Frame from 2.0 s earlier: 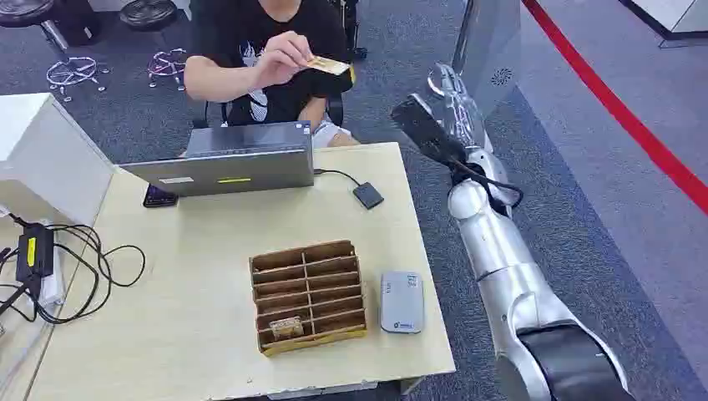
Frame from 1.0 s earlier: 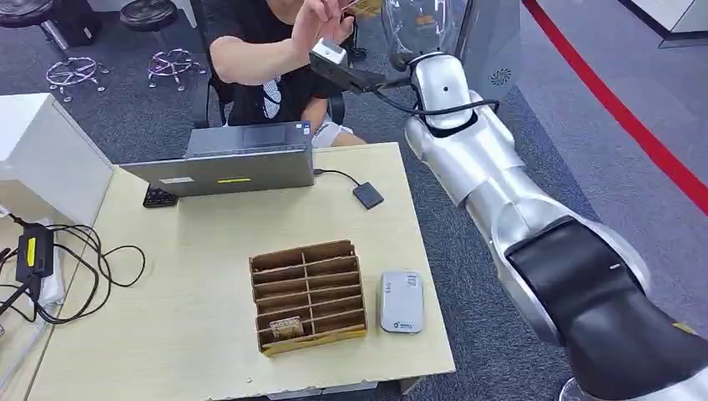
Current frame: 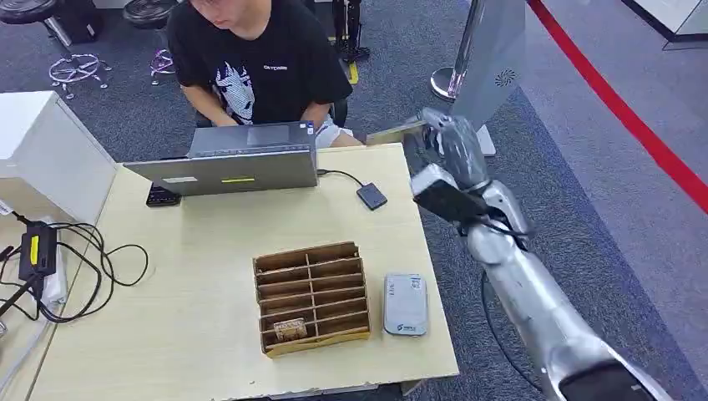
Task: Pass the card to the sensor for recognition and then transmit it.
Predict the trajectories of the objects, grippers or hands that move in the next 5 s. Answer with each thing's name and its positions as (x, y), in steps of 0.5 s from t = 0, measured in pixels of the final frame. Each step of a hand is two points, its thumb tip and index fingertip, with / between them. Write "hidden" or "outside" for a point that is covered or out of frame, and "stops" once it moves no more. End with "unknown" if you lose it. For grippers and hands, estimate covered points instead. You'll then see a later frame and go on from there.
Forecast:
yellow card: (395, 133) (442, 250) (421, 292) (368, 297) (370, 290) (373, 282) (382, 235) (361, 169) (359, 125) (371, 103) (363, 132)
tan printed card: (289, 330) (289, 330) (285, 330) (270, 328) stops
brown slotted card organizer: (311, 299) (311, 299) (307, 299) (293, 298) stops
robot hand: (414, 134)/(412, 121) (455, 247)/(459, 232) (431, 285)/(432, 265) (373, 291)/(371, 276) (371, 285)/(366, 270) (375, 276)/(371, 260) (389, 224)/(387, 209) (367, 163)/(371, 148) (367, 127)/(373, 111) (383, 102)/(394, 68) (388, 129)/(410, 67)
human hand on the left: (234, 128)/(242, 133) outside outside outside outside outside outside (290, 111)/(297, 119) (344, 127)/(337, 159) (358, 100)/(351, 127) (361, 125)/(366, 141)

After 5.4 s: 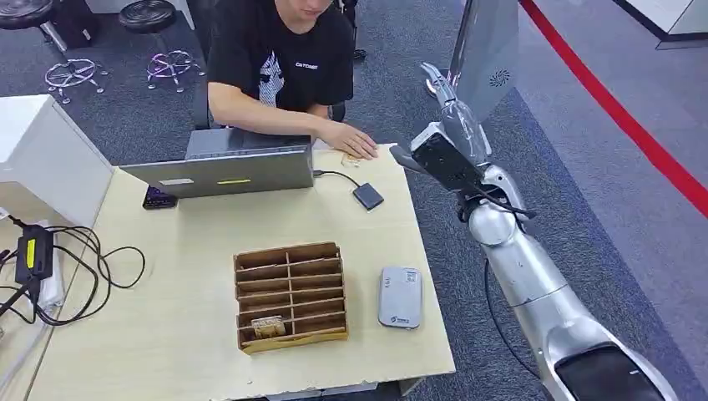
robot hand: (392, 150)/(423, 65) (397, 150)/(434, 60) (338, 299)/(326, 214) (326, 295)/(314, 216) (313, 291)/(302, 219) (306, 286)/(295, 222) (308, 280)/(298, 227) (309, 275)/(301, 231) (309, 256)/(306, 235) (307, 248)/(307, 235) (306, 247)/(306, 235)
human hand on the left: (364, 145)/(377, 153) (299, 90)/(311, 90) outside outside outside outside outside outside outside outside outside

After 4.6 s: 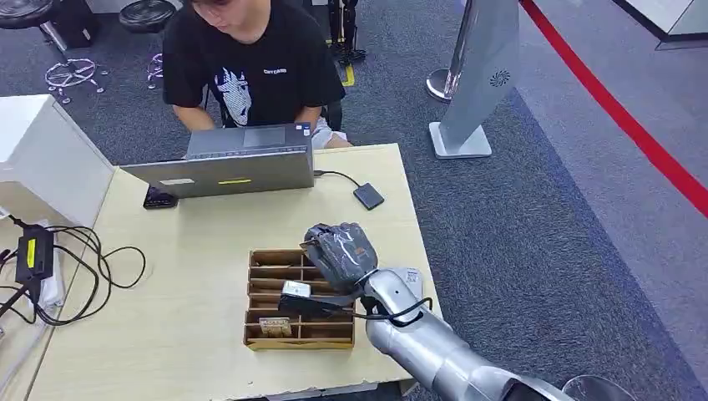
tan printed card: (316, 247) (316, 247) (320, 208) (320, 173) (316, 141) (313, 109) (308, 91) hidden hidden hidden (249, 128)
robot hand: (306, 247)/(306, 235) (306, 247)/(306, 235) (314, 205)/(314, 189) (317, 171)/(317, 152) (317, 141)/(317, 122) (316, 112)/(316, 92) (314, 123)/(326, 61) (419, 186)/(414, 150) (525, 257)/(507, 264) (526, 312)/(531, 348) (524, 369)/(531, 399)
human hand on the left: outside outside outside outside outside (311, 109)/(306, 119) (295, 82)/(296, 95) outside outside outside (244, 132)/(253, 123)

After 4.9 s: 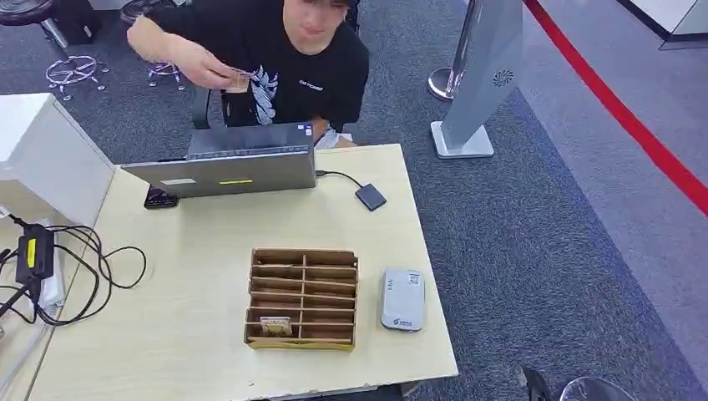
tan printed card: (234, 81) (308, 317) (323, 337) (324, 332) (323, 327) (322, 331) (322, 331) (322, 331) (323, 336) hidden hidden
tan printed card: (275, 327) (275, 327) hidden hidden hidden (278, 317) (277, 320) (275, 327) (275, 337) (284, 347) (284, 347)
human hand on the left: (232, 84)/(240, 74) (291, 321)/(306, 318) (318, 335)/(320, 353) (321, 326)/(322, 343) (324, 295)/(325, 308) (311, 283)/(304, 295) (282, 321)/(270, 329) (294, 293)/(293, 311) (305, 249)/(313, 286) (313, 256)/(311, 292) (379, 264)/(388, 281)

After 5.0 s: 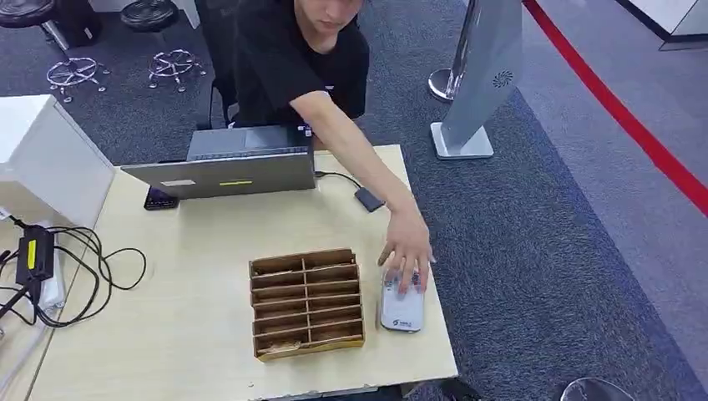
human hand on the left: (379, 264)/(388, 281) (385, 134)/(399, 131) (314, 52)/(314, 39) (226, 23)/(218, 9) (188, 83)/(186, 89) (171, 141)/(169, 159) (193, 138)/(188, 147) (205, 130)/(196, 137) (193, 144)/(187, 155) (194, 146)/(188, 157) outside

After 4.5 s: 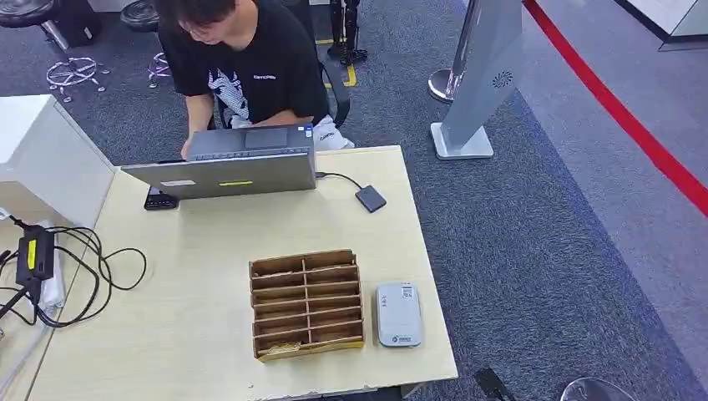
human hand on the left: (194, 146)/(188, 157) outside outside outside outside outside outside (219, 101)/(215, 97) (256, 120)/(264, 133) (257, 111)/(264, 121) (262, 111)/(269, 118)

